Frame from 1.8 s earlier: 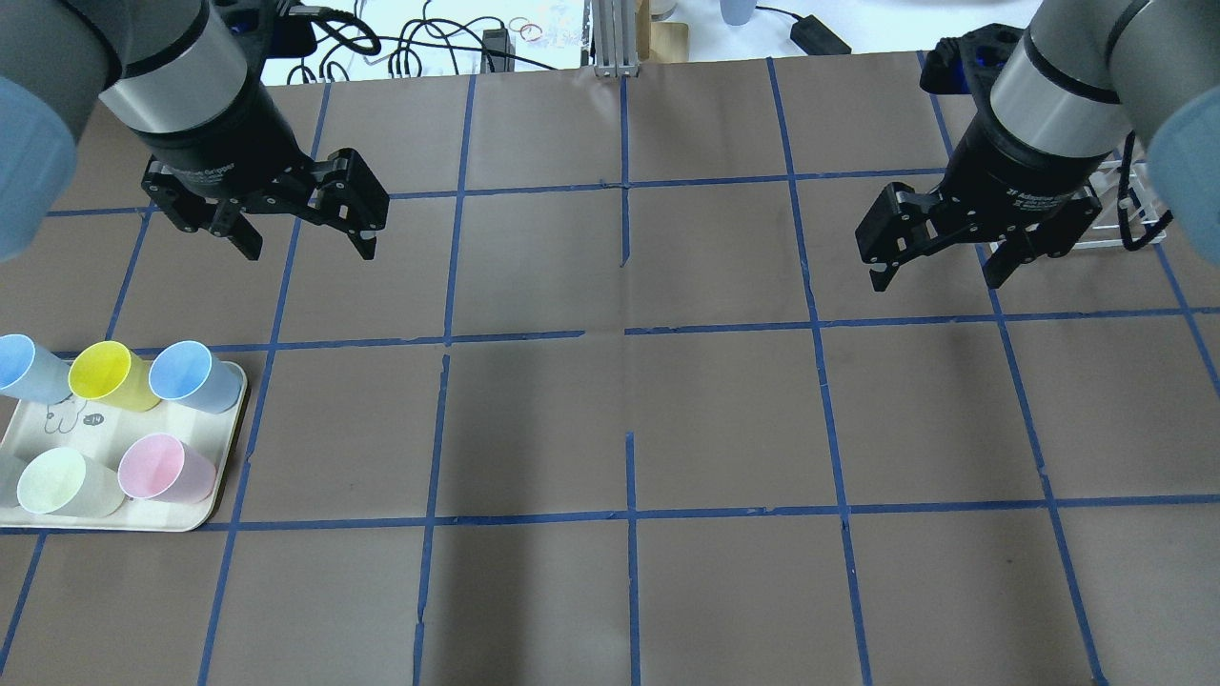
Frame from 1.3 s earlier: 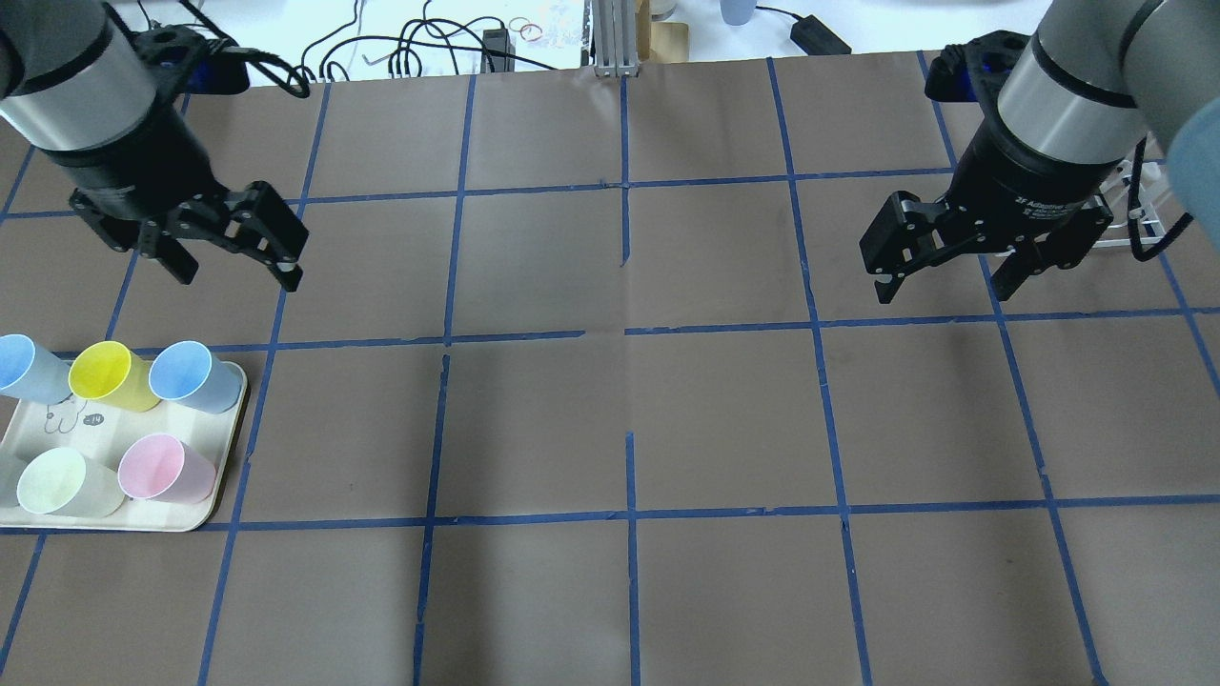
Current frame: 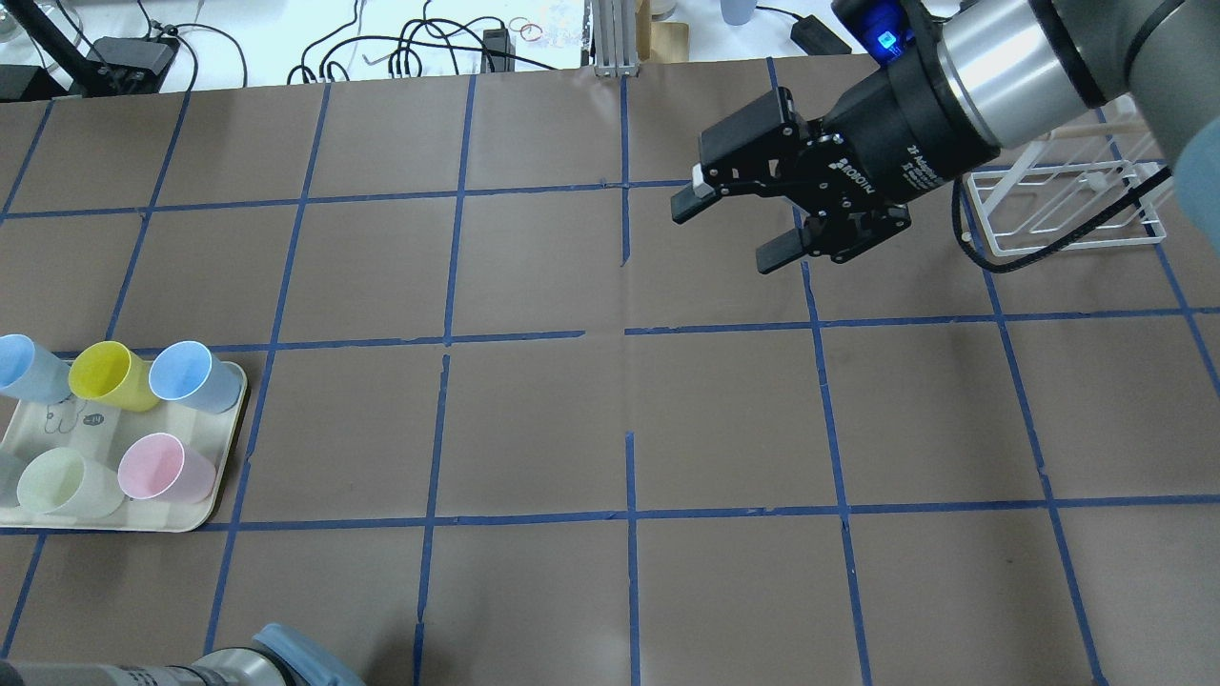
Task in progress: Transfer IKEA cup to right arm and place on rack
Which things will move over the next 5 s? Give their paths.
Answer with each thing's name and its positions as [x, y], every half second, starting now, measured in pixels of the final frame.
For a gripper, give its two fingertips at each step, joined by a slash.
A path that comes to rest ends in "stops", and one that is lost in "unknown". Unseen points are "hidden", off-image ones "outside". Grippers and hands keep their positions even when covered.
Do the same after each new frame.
white plastic cup: [4, 478] [4, 478] [4, 478] [4, 478] [4, 478] [3, 475] [2, 463] hidden [75, 292] [323, 238] [476, 226]
robot's left gripper: outside outside outside outside outside outside outside outside [25, 274]/[25, 274] [307, 240]/[308, 239] [459, 234]/[459, 233]
robot's right gripper: [685, 221]/[763, 267] [608, 168]/[659, 252] [600, 139]/[623, 245] [637, 133]/[649, 238] [641, 97]/[644, 204] stops

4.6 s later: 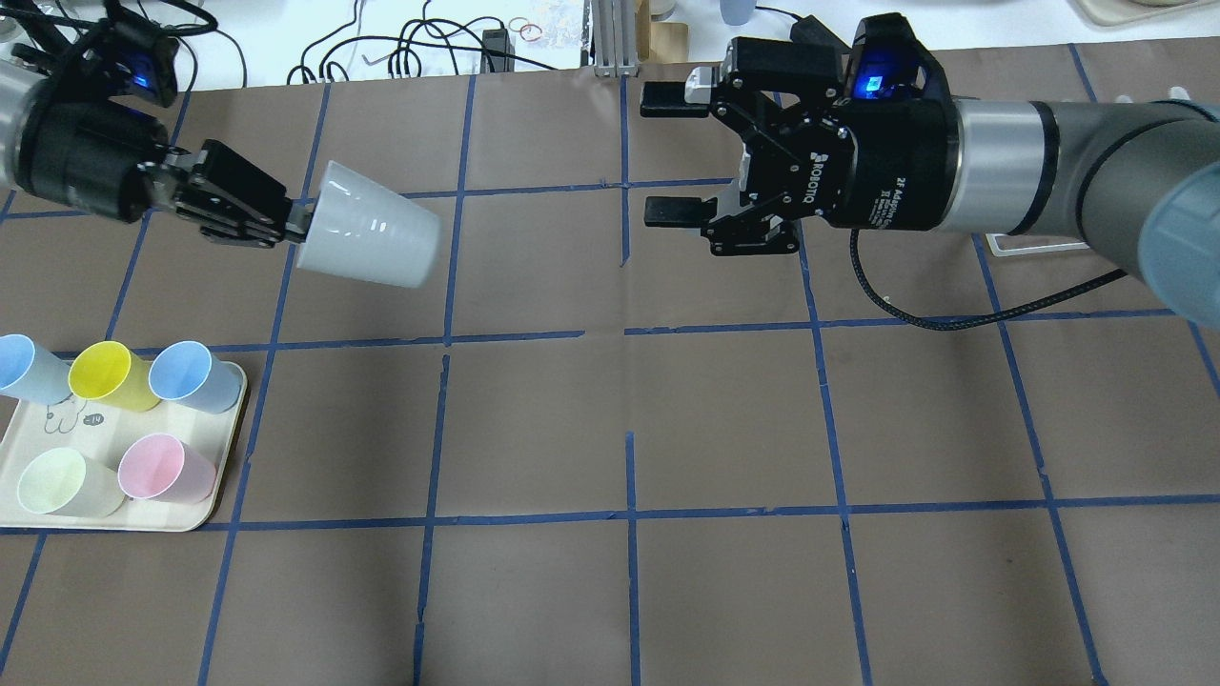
white plastic cup: [368, 229] [500, 225] [552, 217] [564, 201] [566, 200] [569, 202] [570, 202] [569, 199] [568, 202] [583, 198] [621, 178]
robot's left gripper: [344, 241]/[344, 240] [477, 243]/[477, 241] [525, 244]/[525, 243] [540, 228]/[540, 227] [544, 229]/[544, 228] [546, 231]/[546, 230] [546, 231]/[546, 229] [547, 230]/[547, 228] [546, 226]/[546, 224] [546, 224]/[546, 223] [546, 233]/[545, 214]
robot's right gripper: [641, 103]/[643, 208] [644, 105]/[645, 210] [645, 111]/[645, 219] [643, 119]/[644, 231] [639, 122]/[639, 241] [632, 121]/[633, 248] [625, 125]/[628, 256] [598, 143]/[607, 275] [592, 149]/[600, 272] [586, 160]/[593, 258] [592, 151]/[598, 249]

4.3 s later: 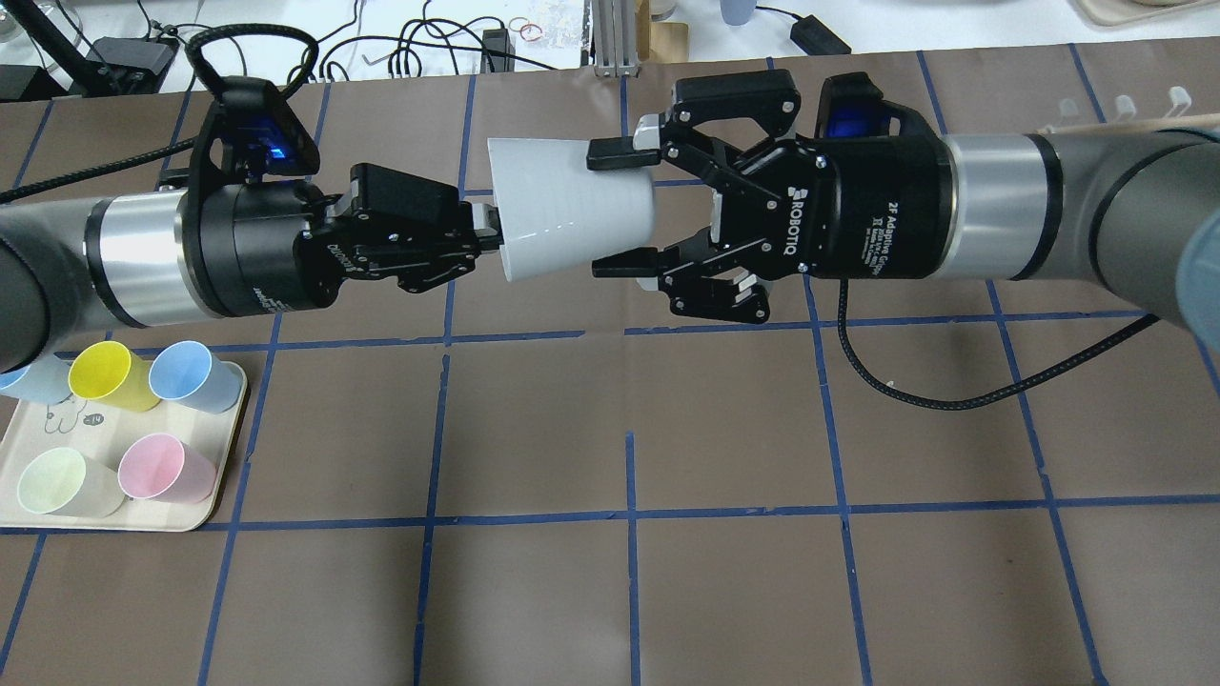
white plastic cup: [568, 206] [607, 186] [645, 166] [684, 146] [841, 159] [966, 178] [1098, 171] [1123, 145] [1137, 158] [1137, 164] [1127, 166]
robot's left gripper: [546, 225]/[546, 223] [546, 225]/[546, 222] [535, 248]/[529, 196] [521, 259]/[515, 183] [482, 299]/[510, 235] [429, 332]/[493, 308] [401, 314]/[484, 311] [376, 274]/[472, 286] [215, 249]/[322, 244] [209, 250]/[315, 245] [233, 265]/[335, 263]
robot's right gripper: [586, 160]/[593, 262] [589, 154]/[596, 253] [595, 147]/[601, 244] [686, 99]/[684, 195] [862, 121]/[874, 196] [982, 164]/[1026, 197] [1087, 163]/[1149, 158] [1105, 143]/[1167, 131] [1124, 156]/[1180, 146] [1117, 159]/[1171, 149] [1109, 161]/[1162, 152]

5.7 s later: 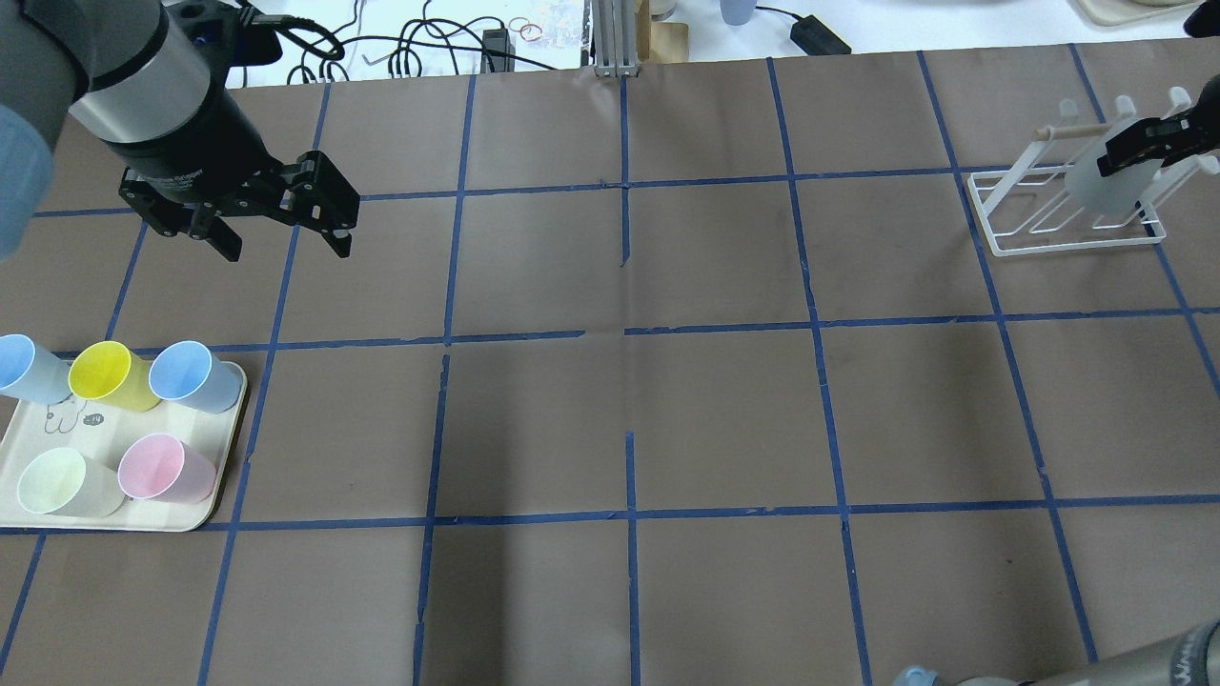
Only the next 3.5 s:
white plastic cup: [1115, 170] [1102, 183] [1094, 195] [1088, 200] [1080, 204] stops
robot's left gripper: [245, 253]/[346, 248] [249, 243]/[349, 239] [245, 243]/[345, 241] [245, 242]/[346, 240] [236, 235]/[338, 233] stops
robot's right gripper: [1094, 169]/[1145, 161] [1082, 181]/[1131, 174] [1072, 191]/[1120, 186] [1066, 198]/[1113, 194] [1066, 199]/[1120, 193] [1068, 197]/[1137, 191] [1087, 210]/[1169, 208] [982, 238]/[1078, 235]

